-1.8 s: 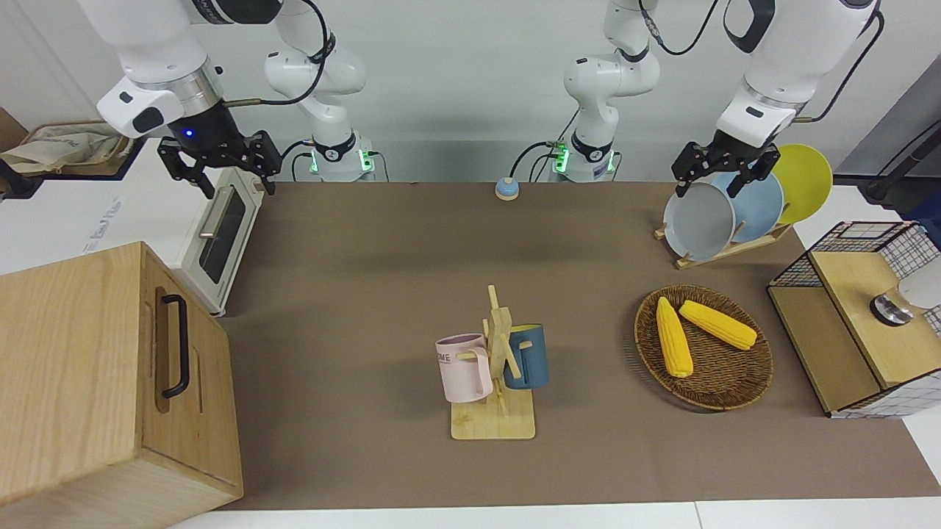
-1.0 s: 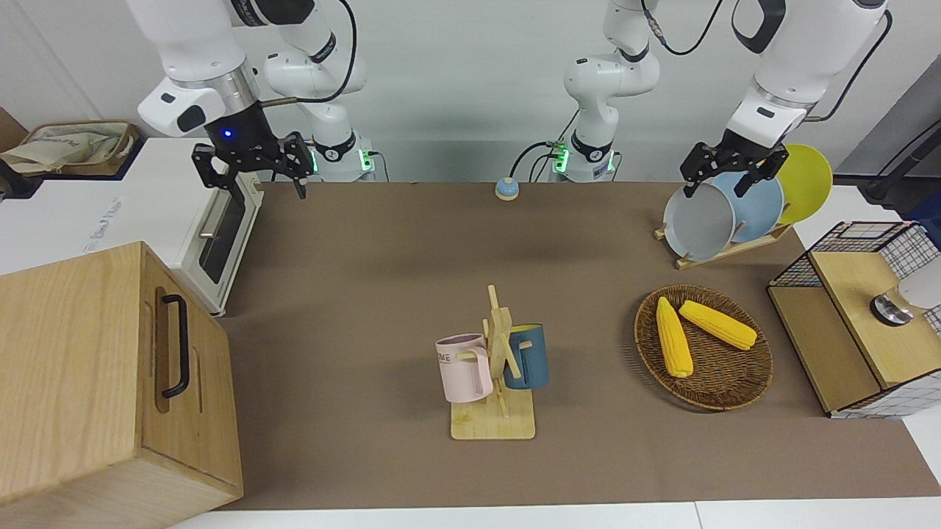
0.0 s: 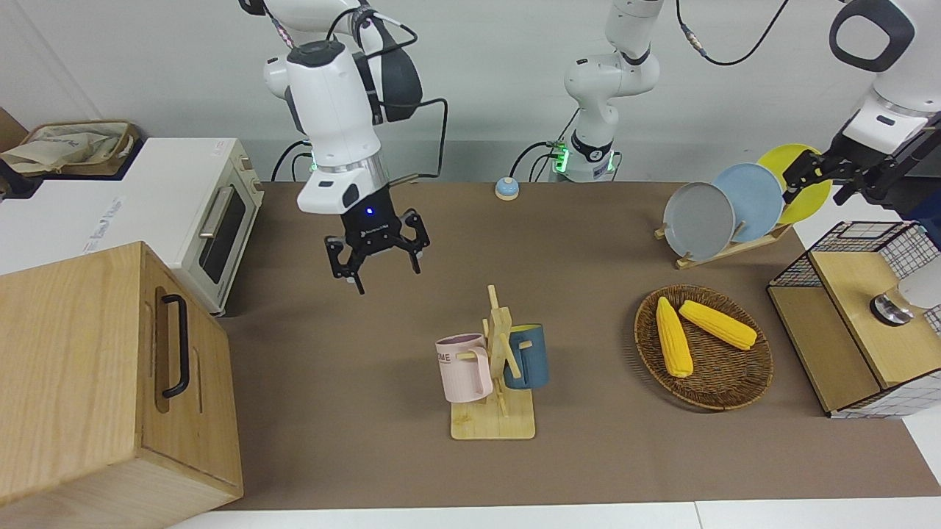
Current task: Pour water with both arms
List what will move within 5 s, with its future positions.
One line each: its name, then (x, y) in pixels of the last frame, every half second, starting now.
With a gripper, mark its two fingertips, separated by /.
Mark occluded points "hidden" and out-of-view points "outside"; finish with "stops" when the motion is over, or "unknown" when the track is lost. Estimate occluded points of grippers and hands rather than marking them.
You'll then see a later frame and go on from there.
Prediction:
left gripper: (362, 294)/(418, 272) (377, 320)/(428, 294) (404, 344)/(446, 315) (419, 357)/(455, 327) (433, 364)/(457, 339) (442, 364)/(455, 345) stops
right gripper: (787, 201)/(838, 203) (834, 208)/(886, 213) (864, 221)/(914, 227) (888, 246)/(935, 247) (906, 268)/(939, 262) (909, 282)/(934, 272) (910, 292)/(928, 277) (913, 299)/(924, 280) stops

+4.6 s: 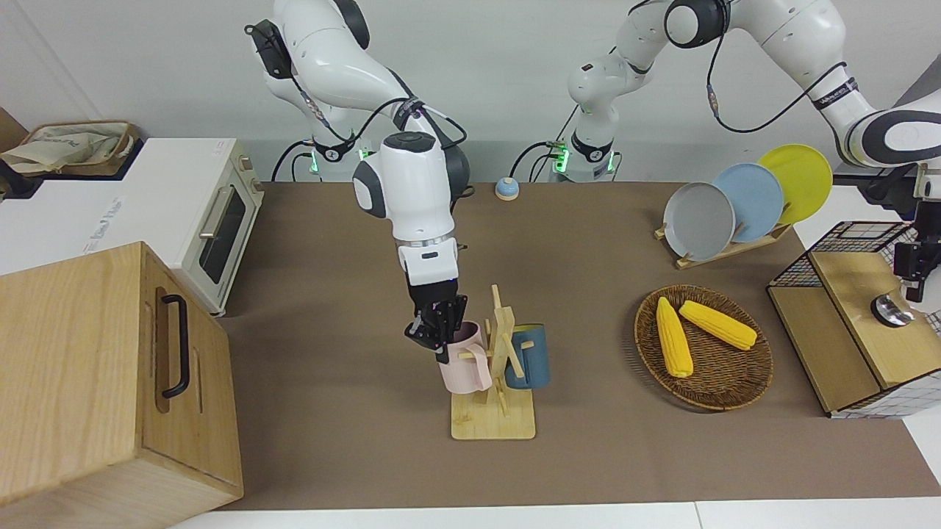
pink mug: (465, 359) (465, 357) (463, 354) (462, 352) (460, 350) (449, 354) (432, 350) (395, 342) (357, 314) (363, 268) (439, 217)
white bottle with silver cap: (919, 294) (919, 294) (917, 295) (920, 293) (923, 291) (923, 287) (925, 278) (925, 270) (923, 250) (897, 228) (834, 212)
left gripper: (444, 361)/(450, 344) (444, 361)/(450, 344) (444, 360)/(450, 342) (443, 358)/(448, 340) (441, 356)/(447, 338) (429, 358)/(436, 341) (411, 355)/(418, 338) (371, 349)/(378, 333) (330, 320)/(338, 305) (335, 269)/(344, 257) (414, 213)/(423, 205)
right gripper: (913, 300)/(923, 281) (913, 301)/(923, 282) (913, 303)/(923, 284) (917, 300)/(927, 281) (922, 297)/(931, 278) (920, 293)/(931, 274) (923, 284)/(934, 265) (925, 274)/(935, 256) (926, 255)/(935, 236) (894, 234)/(910, 216) (814, 225)/(848, 205)

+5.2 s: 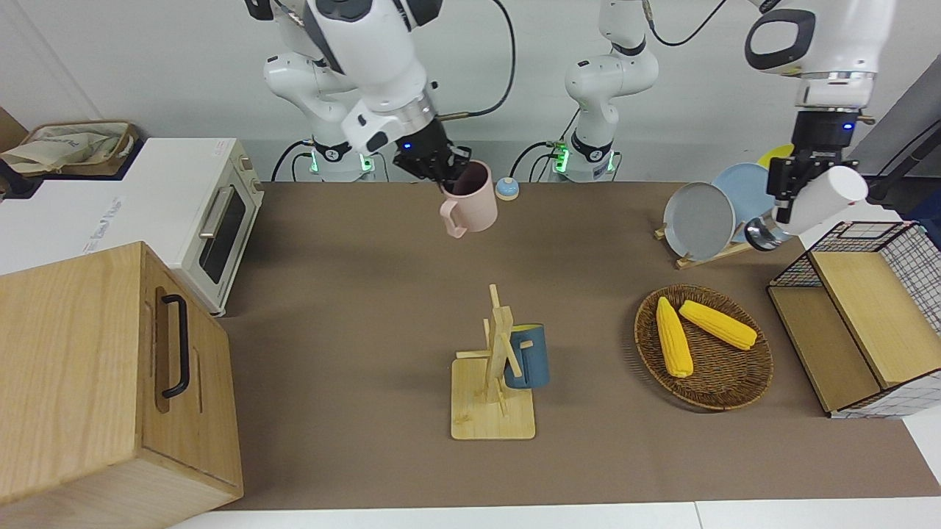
pink mug: (469, 197) (532, 200) (561, 223) (575, 247) (578, 255) (579, 264) (584, 267) stops
white bottle with silver cap: (809, 206) (749, 197) (711, 201) (690, 206) (684, 209) (684, 209) (684, 209) (675, 209) (654, 209) (629, 199) (613, 199)
left gripper: (445, 191)/(454, 184) (512, 194)/(521, 186) (544, 220)/(553, 212) (561, 244)/(569, 236) (563, 252)/(571, 244) (565, 260)/(573, 253) (559, 257)/(584, 258) (510, 247)/(555, 250) (413, 245)/(464, 238) (315, 243)/(372, 238) (259, 235)/(318, 232)
right gripper: (782, 222)/(823, 201) (726, 212)/(768, 193) (688, 214)/(732, 199) (666, 219)/(710, 205) (660, 222)/(704, 207) (660, 222)/(704, 207) (660, 222)/(704, 207) (652, 221)/(696, 208) (632, 219)/(676, 207) (608, 207)/(652, 198) (593, 206)/(637, 198)

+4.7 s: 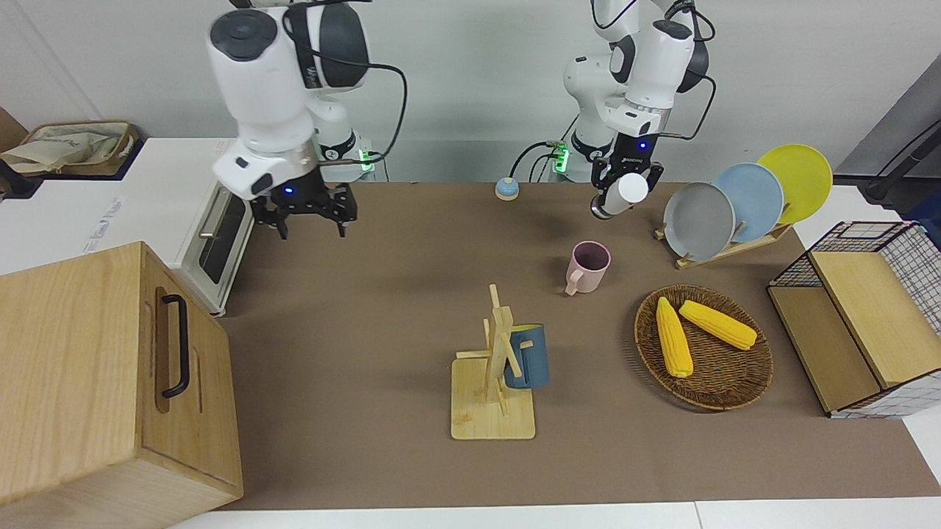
white bottle with silver cap: (622, 195) (609, 201) (599, 206) (595, 210) (594, 216) (599, 219) (603, 222) stops
left gripper: (284, 240)/(343, 237) (246, 232)/(305, 229) (223, 223)/(282, 221) (223, 216)/(284, 215) stops
right gripper: (601, 203)/(645, 194) (589, 207)/(633, 200) (579, 211)/(623, 205) (575, 212)/(618, 209) (575, 214)/(617, 215) (581, 215)/(620, 218) (586, 216)/(623, 222) (587, 219)/(622, 226) stops

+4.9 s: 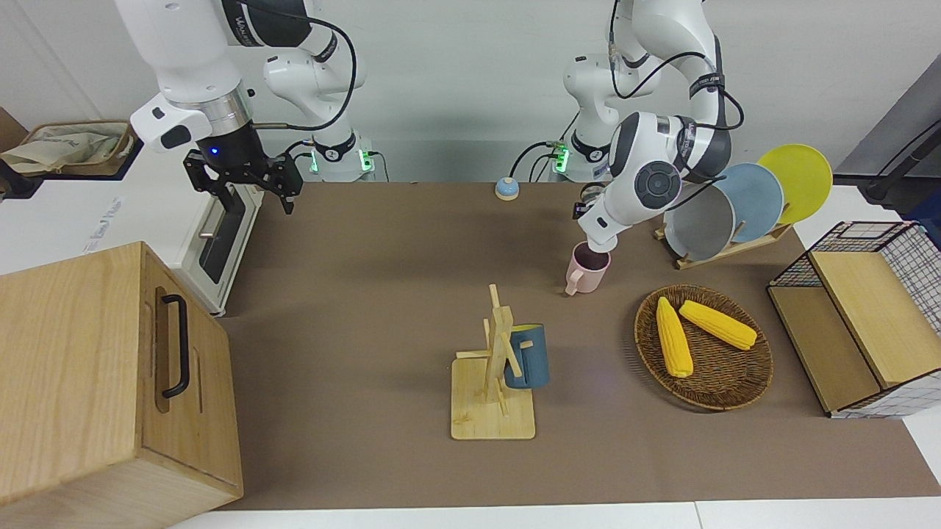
white bottle with silver cap: (598, 228) (596, 224) (597, 219) (598, 215) (598, 211) (597, 214) (595, 215) (595, 212) (605, 203) (637, 200) (682, 199)
right gripper: (582, 220)/(616, 229) (579, 216)/(613, 225) (581, 211)/(615, 220) (582, 206)/(616, 215) (581, 204)/(617, 211) (578, 207)/(617, 213) (575, 212)/(615, 213) (574, 213)/(617, 209) (584, 209)/(627, 201) (615, 210)/(658, 196) (659, 213)/(703, 194)

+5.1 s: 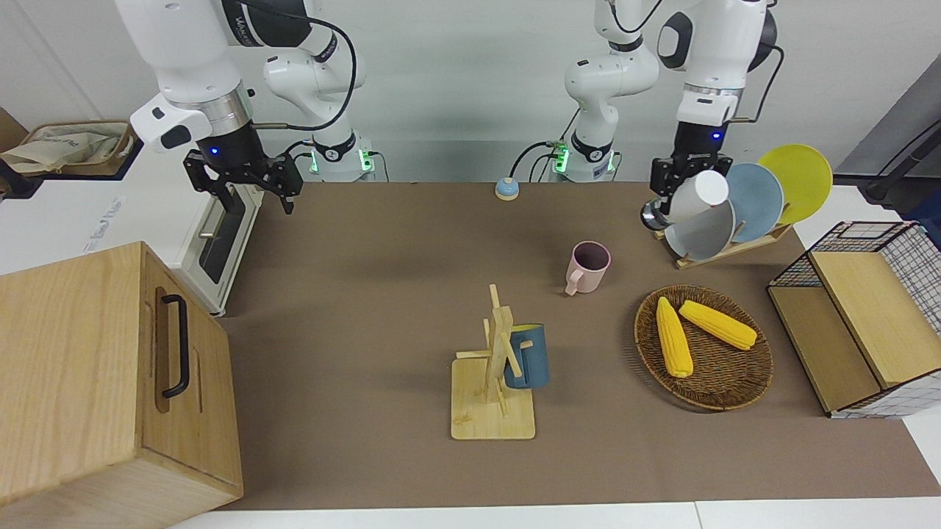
white bottle with silver cap: (688, 198) (763, 214) (848, 229) (898, 255) (913, 273) (914, 280) (914, 286) stops
right gripper: (665, 213)/(709, 194) (739, 229)/(780, 207) (820, 247)/(860, 222) (879, 271)/(907, 246) (904, 285)/(922, 263) (906, 288)/(923, 268) (908, 291)/(924, 272) (910, 294)/(926, 276) (906, 283)/(935, 269) (895, 253)/(937, 251) (851, 223)/(899, 225)

